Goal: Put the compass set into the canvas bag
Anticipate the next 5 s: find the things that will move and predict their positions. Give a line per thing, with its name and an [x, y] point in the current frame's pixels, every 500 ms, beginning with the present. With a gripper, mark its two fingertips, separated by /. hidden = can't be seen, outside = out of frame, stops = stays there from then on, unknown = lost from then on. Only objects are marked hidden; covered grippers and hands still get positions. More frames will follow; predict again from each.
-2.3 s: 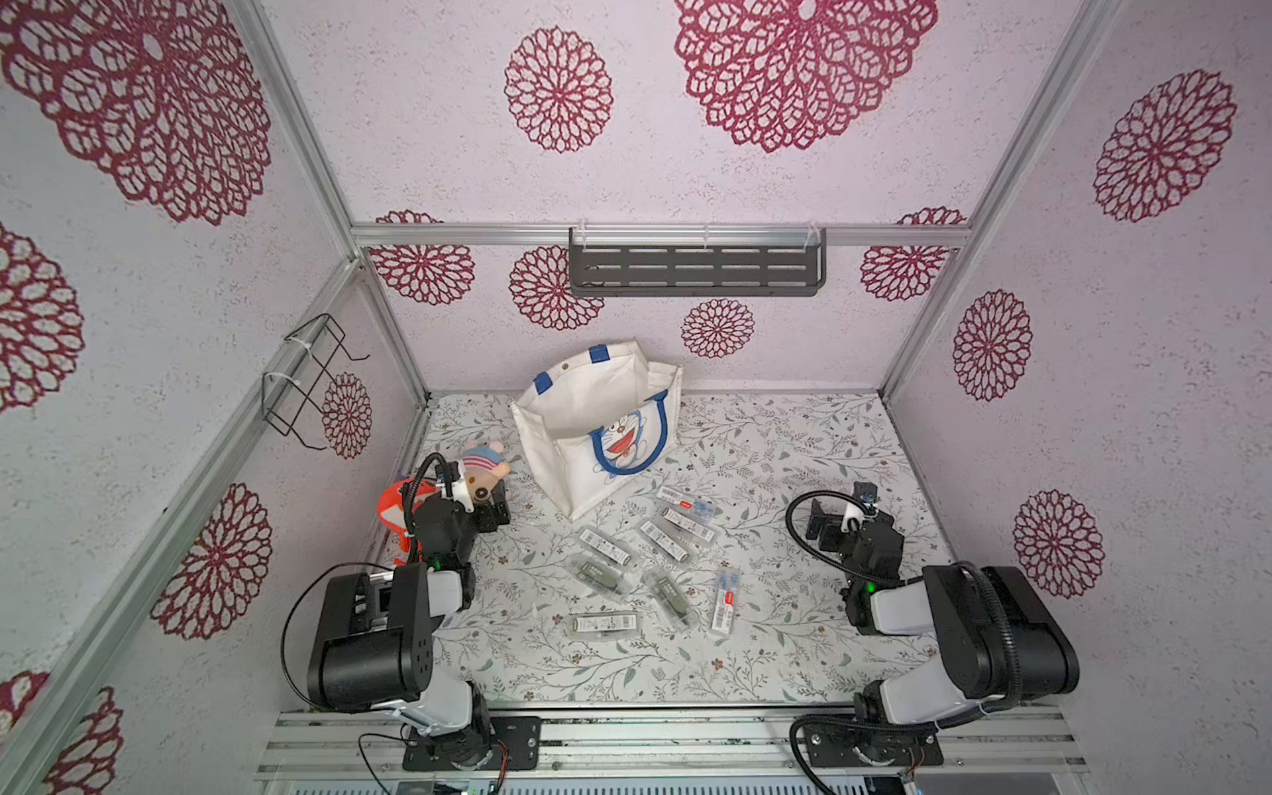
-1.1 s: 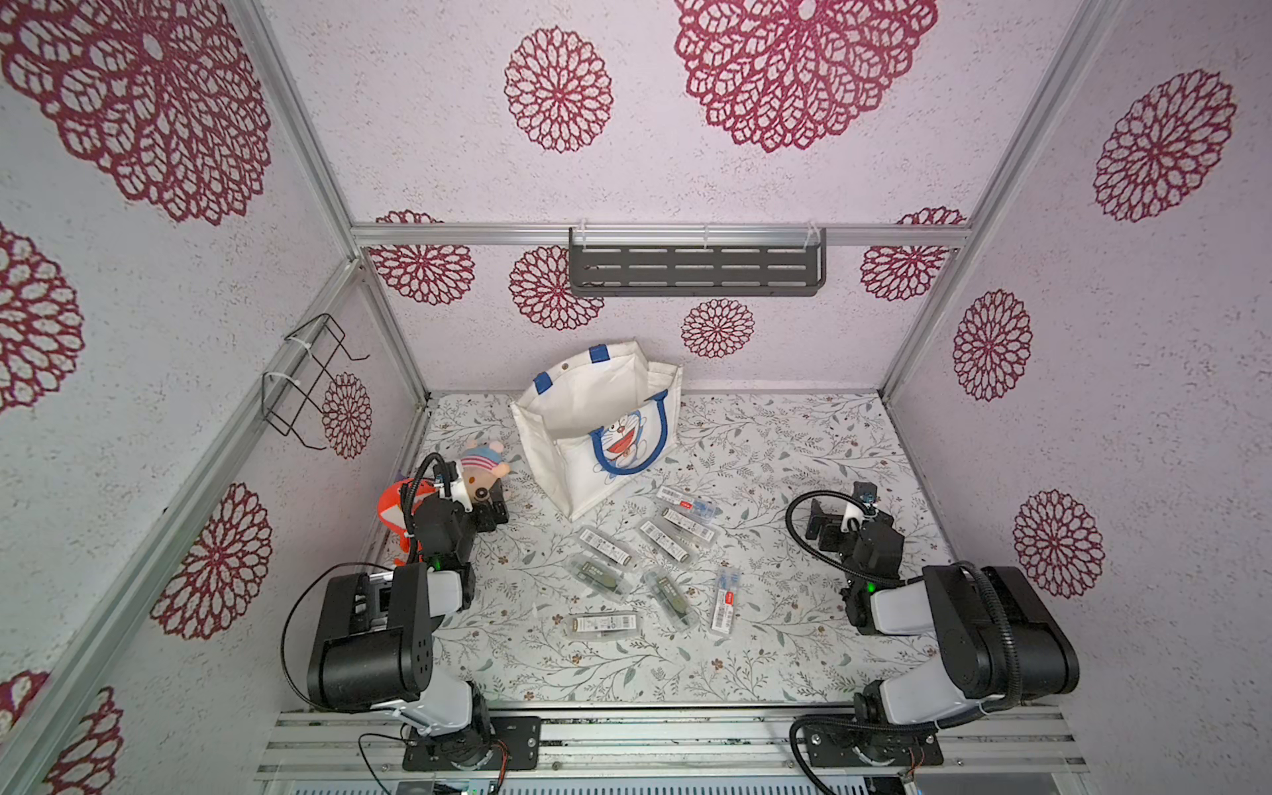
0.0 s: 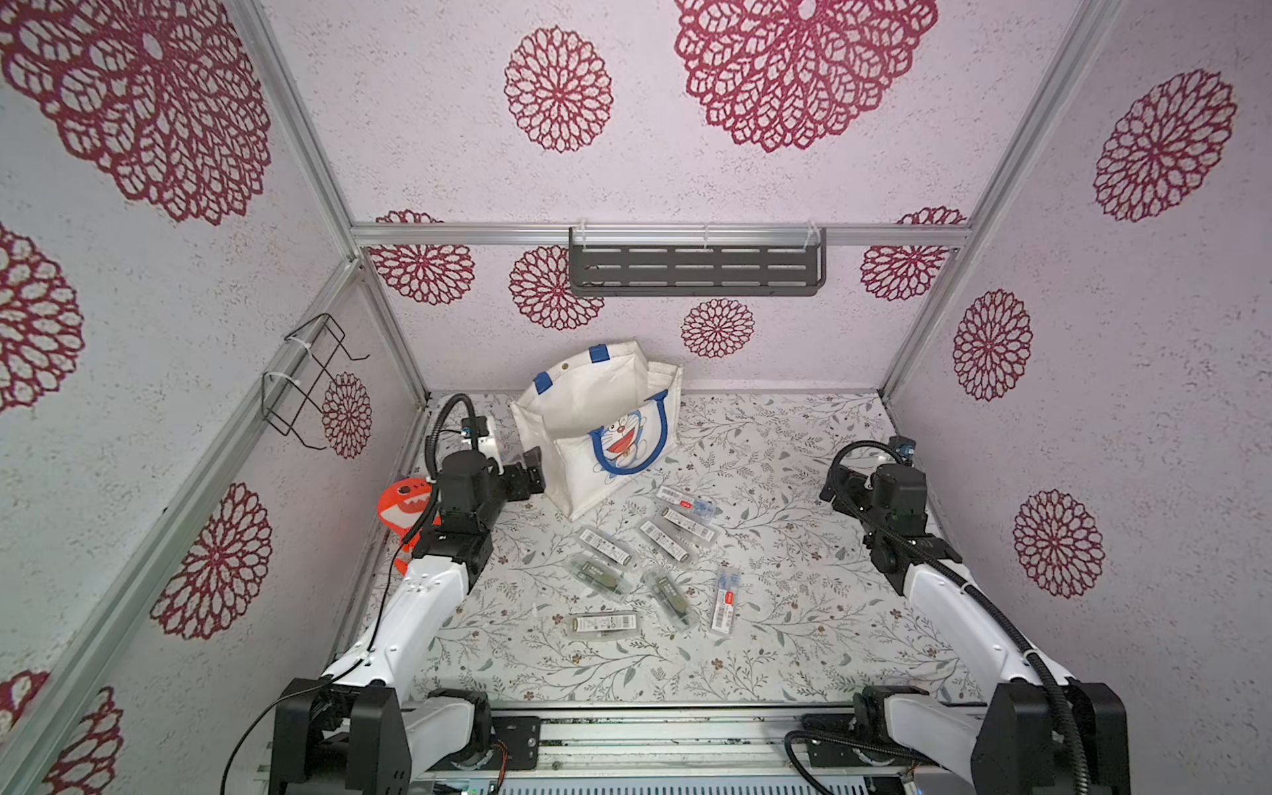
clear compass case with red and blue label: [725, 600] [725, 600] [725, 600] [725, 600] [725, 600] [729, 602] [735, 562] [714, 494] [694, 457] [687, 451] [686, 451]
robot's left gripper: [488, 457]/[537, 451] [563, 471]/[605, 477] [582, 492]/[621, 498] [581, 493]/[621, 500] [582, 496]/[622, 503] [582, 496]/[621, 504] [584, 497]/[623, 503] [627, 468]/[663, 474] [654, 453]/[685, 456] [670, 450]/[690, 451] [686, 455]/[695, 455]
robot's right gripper: [829, 471]/[875, 488] [764, 532]/[805, 540] [711, 574]/[749, 577] [710, 588]/[744, 590] [710, 594]/[739, 595] [716, 599]/[740, 600] [723, 569]/[745, 570] [699, 493]/[719, 488] [683, 475]/[701, 467] stops

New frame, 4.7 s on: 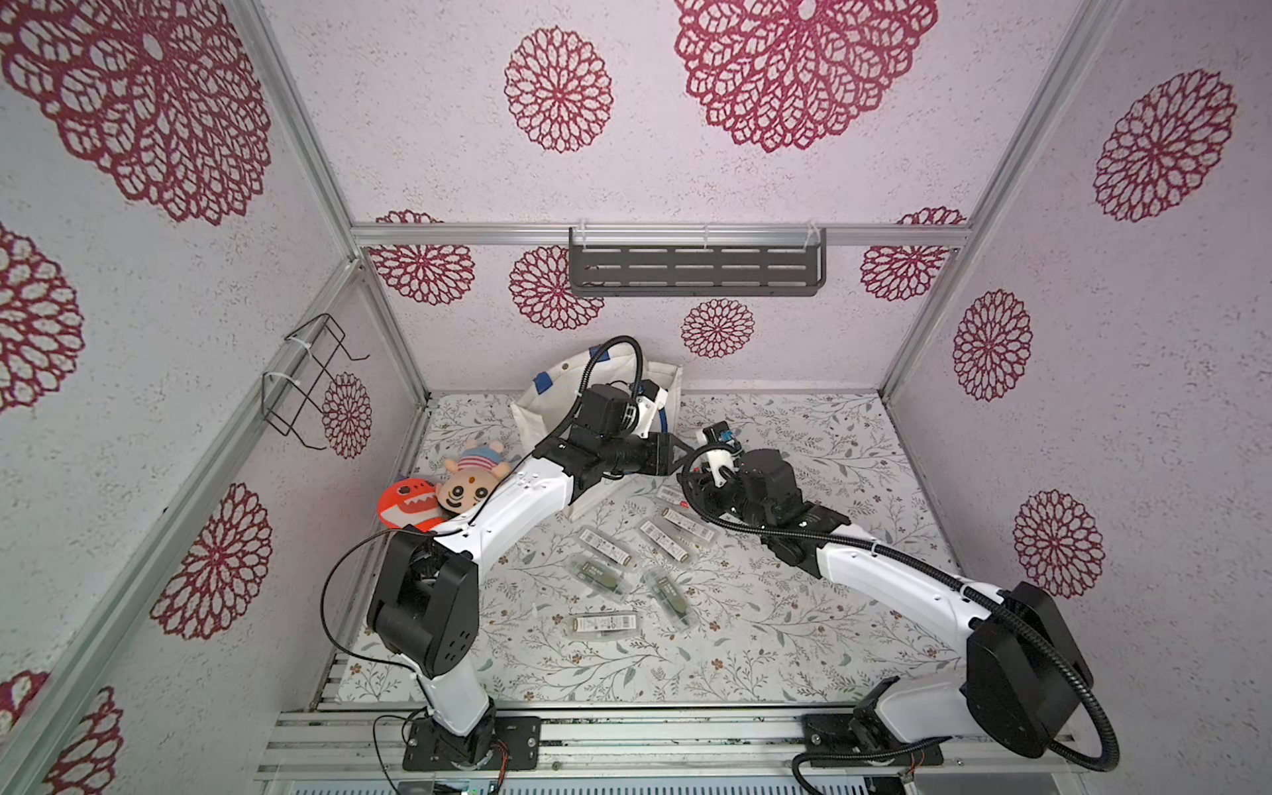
clear compass case with red and blue label: [686, 451] [686, 451] [672, 441] [615, 406] hidden hidden hidden hidden hidden hidden hidden
clear compass case with red and blue label: [686, 501] [686, 501] [686, 501] [686, 501] [686, 501] [686, 501] [686, 501] [686, 501] [688, 501] [703, 506] [725, 489]
robot's left gripper: [678, 453]/[694, 454] [688, 454]/[695, 454] [656, 408]/[664, 408] [569, 337]/[578, 337] [592, 397]/[600, 397] [590, 416]/[603, 418] [583, 420]/[610, 425] [576, 406]/[608, 412] [566, 397]/[602, 402] [586, 424]/[621, 430] [626, 446]/[661, 454]
robot's right gripper: [679, 477]/[697, 467] [676, 476]/[699, 464] [685, 490]/[723, 470] [713, 503]/[749, 491] [703, 503]/[737, 493] [687, 504]/[720, 491] [683, 512]/[712, 499] [682, 511]/[706, 499] [686, 512]/[704, 502] [702, 515]/[720, 508] [710, 492]/[728, 485]

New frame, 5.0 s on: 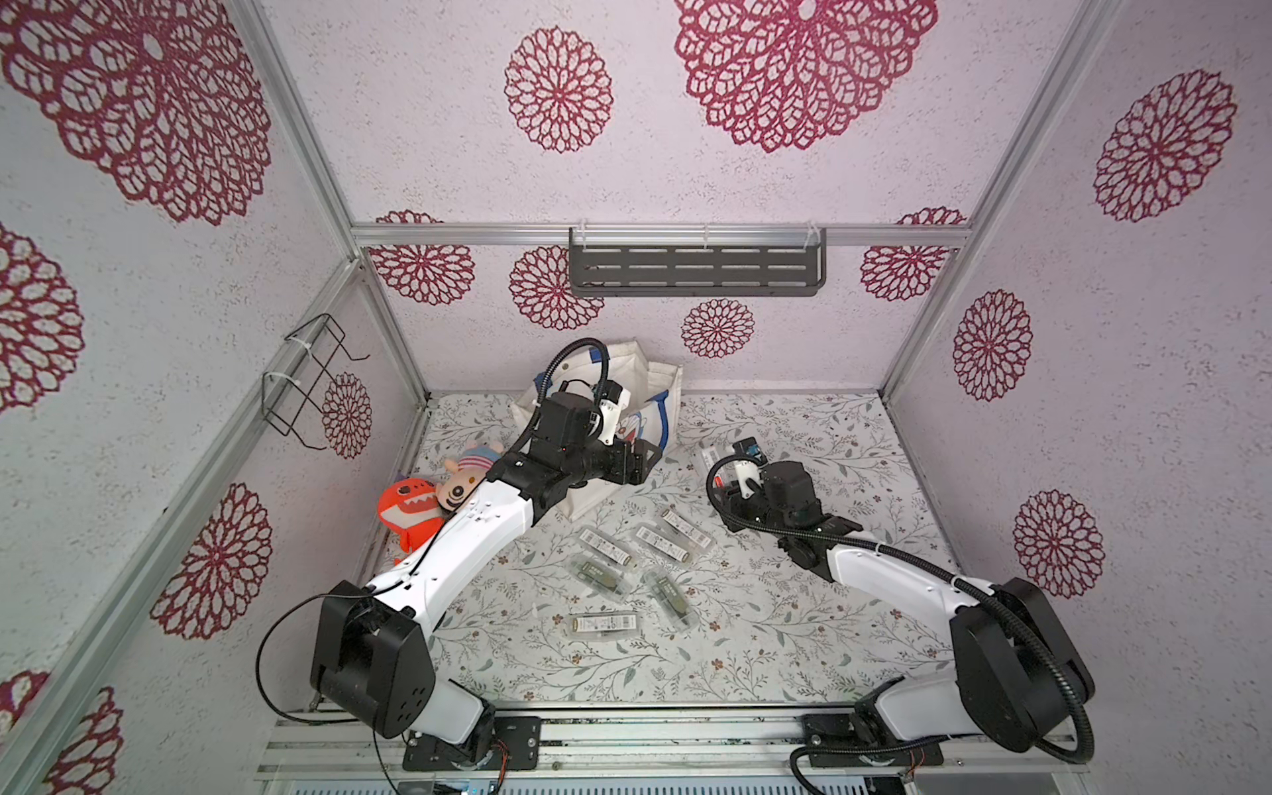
clear compass case with red and blue label: [725, 489] [704, 465] [702, 463] [693, 454] [641, 405] [584, 371] [586, 413] hidden hidden hidden hidden
robot's left gripper: [626, 446]/[661, 454] [663, 451]/[693, 455] [686, 453]/[699, 454] [689, 450]/[697, 451] [627, 371]/[635, 371] [575, 366]/[583, 365] [582, 407]/[591, 407] [577, 424]/[594, 425] [575, 420]/[600, 420] [567, 397]/[602, 399] [564, 423]/[599, 424]
robot's right gripper: [710, 492]/[728, 486] [694, 486]/[711, 478] [691, 482]/[708, 473] [684, 485]/[713, 471] [700, 502]/[731, 488] [708, 516]/[739, 504] [703, 534]/[733, 522] [692, 536]/[720, 524] [687, 536]/[712, 524] [679, 529]/[703, 517] [677, 539]/[702, 525]

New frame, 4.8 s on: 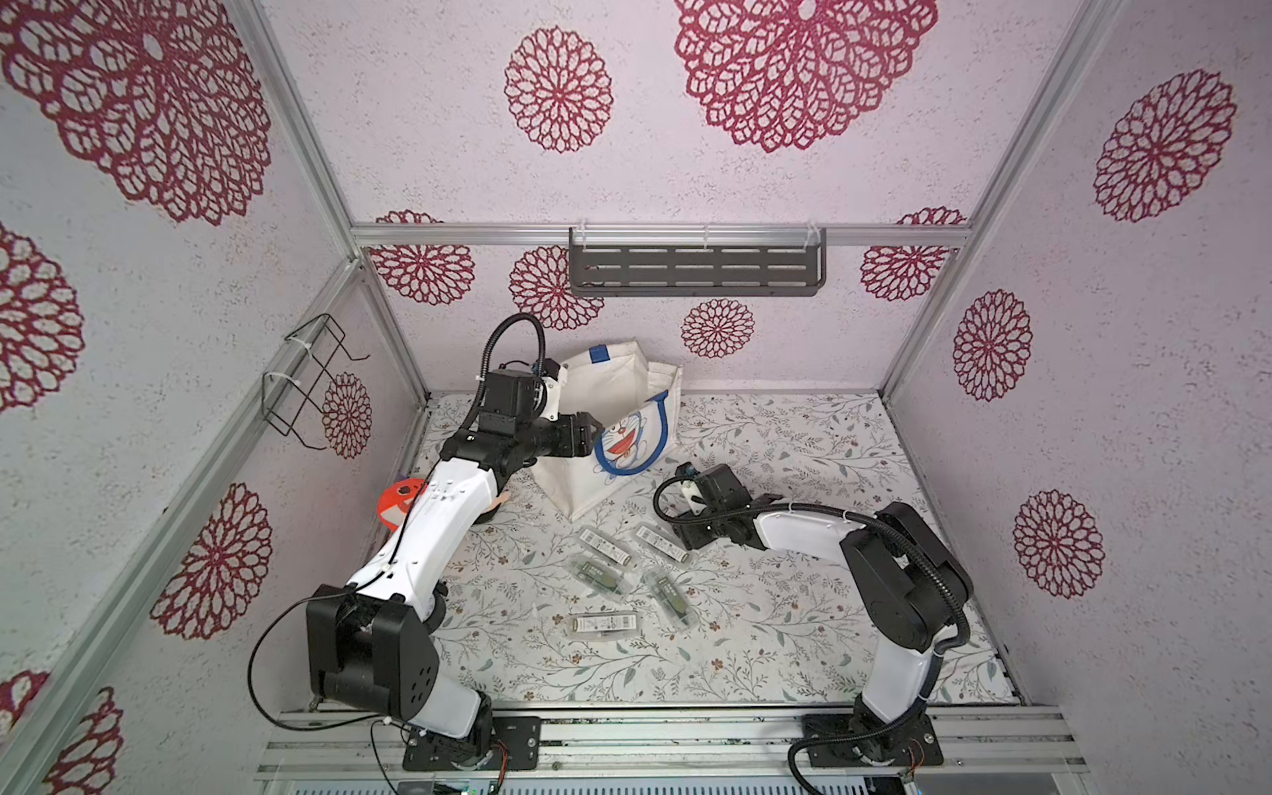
clear compass case with white insert: [686, 529] [685, 530] [690, 526] [698, 501] [704, 483] [706, 479] [706, 479] [672, 443] [619, 398] [587, 399] hidden
robot's left gripper: [566, 428]/[601, 428] [565, 426]/[601, 427] [572, 432]/[607, 433] [614, 445]/[649, 450] [664, 466]/[693, 471] [682, 469]/[696, 471] [689, 465]/[697, 466] [661, 441]/[670, 441] [582, 367]/[592, 367] [564, 373]/[573, 373] [565, 404]/[575, 404]
robot's right gripper: [675, 530]/[700, 517] [680, 541]/[702, 528] [683, 540]/[702, 529] [687, 513]/[706, 502] [690, 501]/[709, 489] [688, 501]/[707, 489] [686, 497]/[705, 487] [679, 504]/[710, 486] [680, 510]/[709, 492] [669, 510]/[698, 494] [669, 527]/[698, 510]

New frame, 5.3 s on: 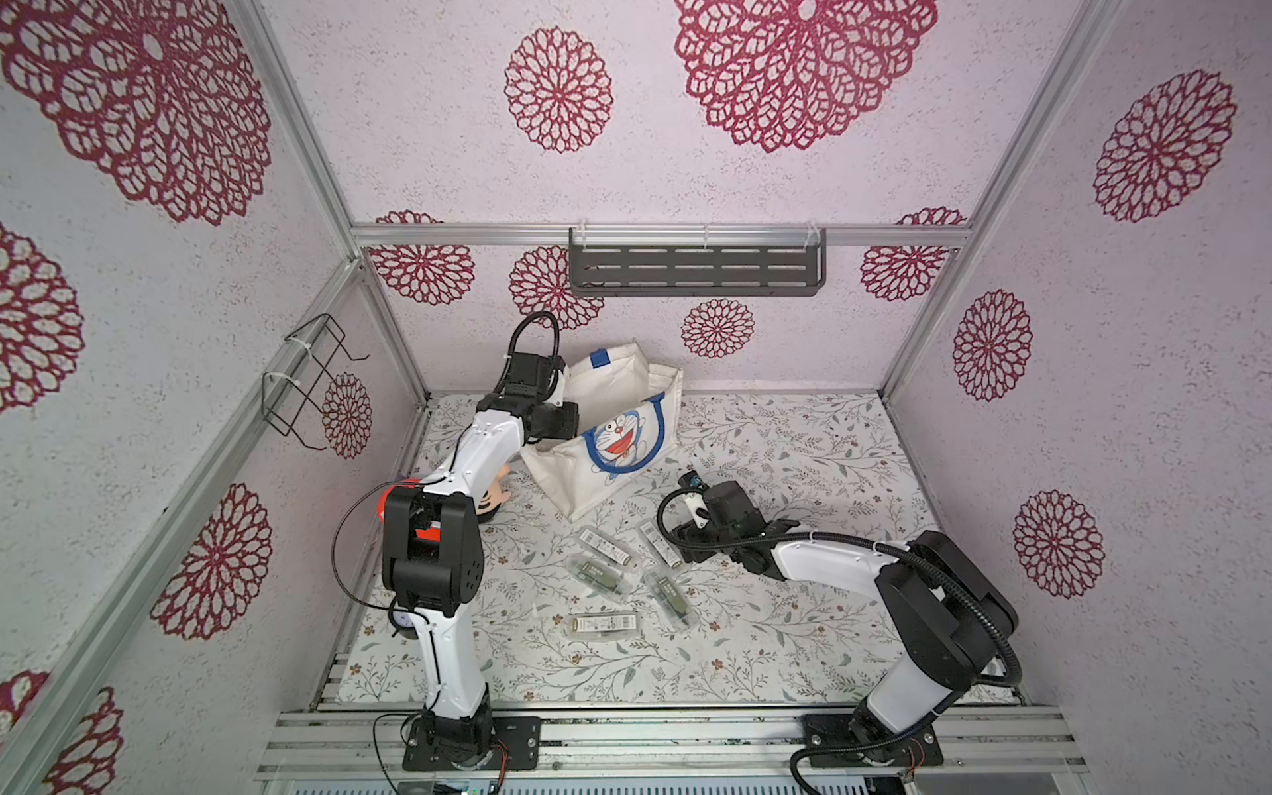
clear compass case with white insert: [660, 545] [660, 545] [659, 545] [664, 542] [682, 532] [702, 500] [702, 469] [703, 467] [702, 467] [702, 465] [644, 399]
robot's left gripper: [568, 423]/[577, 423] [566, 427]/[585, 429] [564, 418]/[592, 421] [580, 420]/[609, 424] [599, 437]/[628, 441] [627, 439]/[659, 445] [664, 456]/[693, 461] [683, 460]/[704, 463] [693, 457]/[704, 458] [693, 452]/[701, 453] [634, 384]/[643, 384]
robot's right gripper: [671, 536]/[700, 519] [661, 550]/[690, 531] [655, 553]/[681, 535] [659, 555]/[681, 541] [682, 549]/[701, 539] [695, 505]/[715, 497] [695, 482]/[716, 474] [695, 483]/[715, 475] [692, 484]/[712, 475] [685, 486]/[716, 473] [691, 501]/[722, 488]

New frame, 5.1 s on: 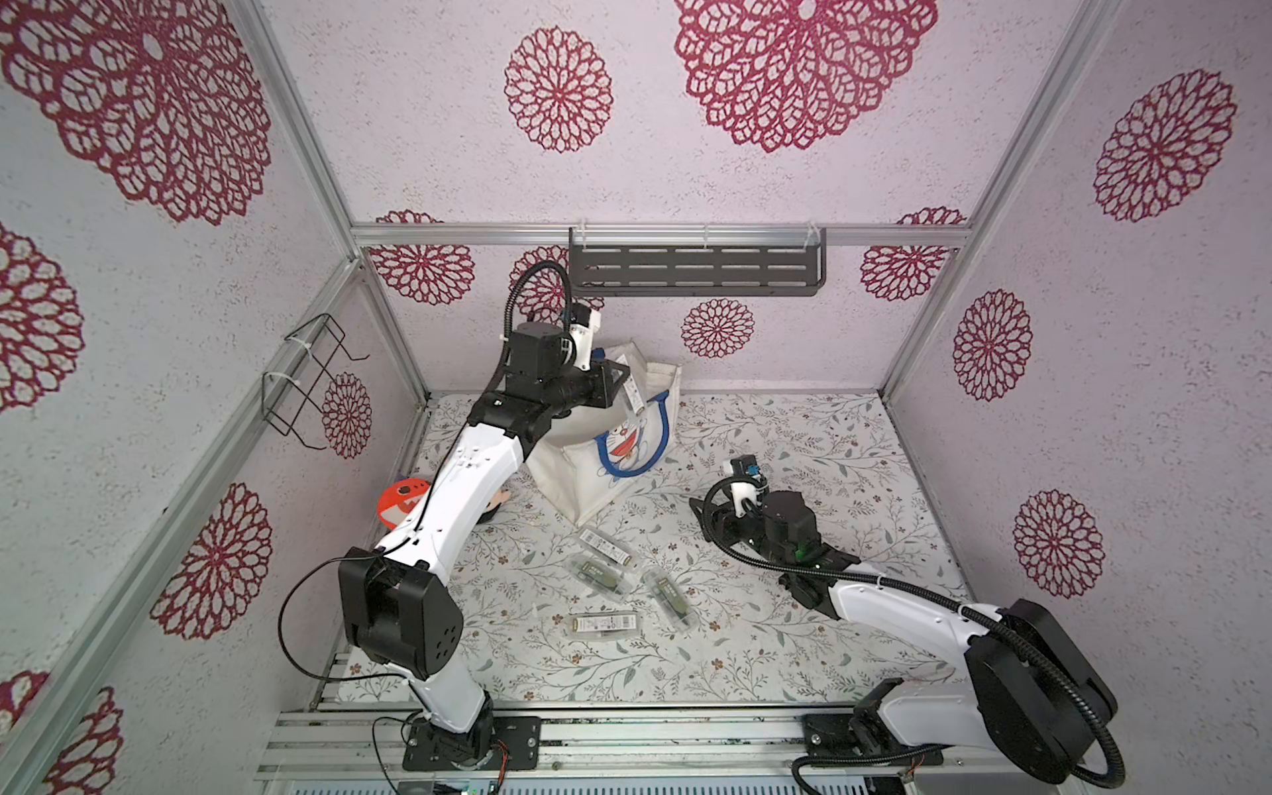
clear compass case with white insert: [632, 386] [592, 386] [610, 423] hidden hidden hidden hidden hidden hidden hidden hidden
clear compass case with green insert: [672, 598] [672, 598] [672, 598] [672, 598] [672, 598] [672, 598] [671, 598] [678, 543] [687, 480] [683, 456] [682, 449]
robot's left gripper: [617, 370]/[627, 371] [584, 372]/[593, 372] [607, 410]/[615, 412] [603, 430]/[619, 432] [595, 419]/[619, 423] [583, 403]/[612, 408] [584, 416]/[613, 421] [590, 418]/[619, 423] [637, 427]/[669, 437] [658, 440]/[684, 446] [674, 440]/[686, 442]
robot's right gripper: [691, 501]/[722, 488] [682, 510]/[710, 497] [677, 528]/[704, 514] [670, 545]/[698, 529] [663, 572]/[692, 552] [664, 610]/[688, 591] [666, 610]/[686, 596] [675, 573]/[695, 562] [682, 486]/[704, 477] [678, 470]/[699, 461] [673, 466]/[694, 457]

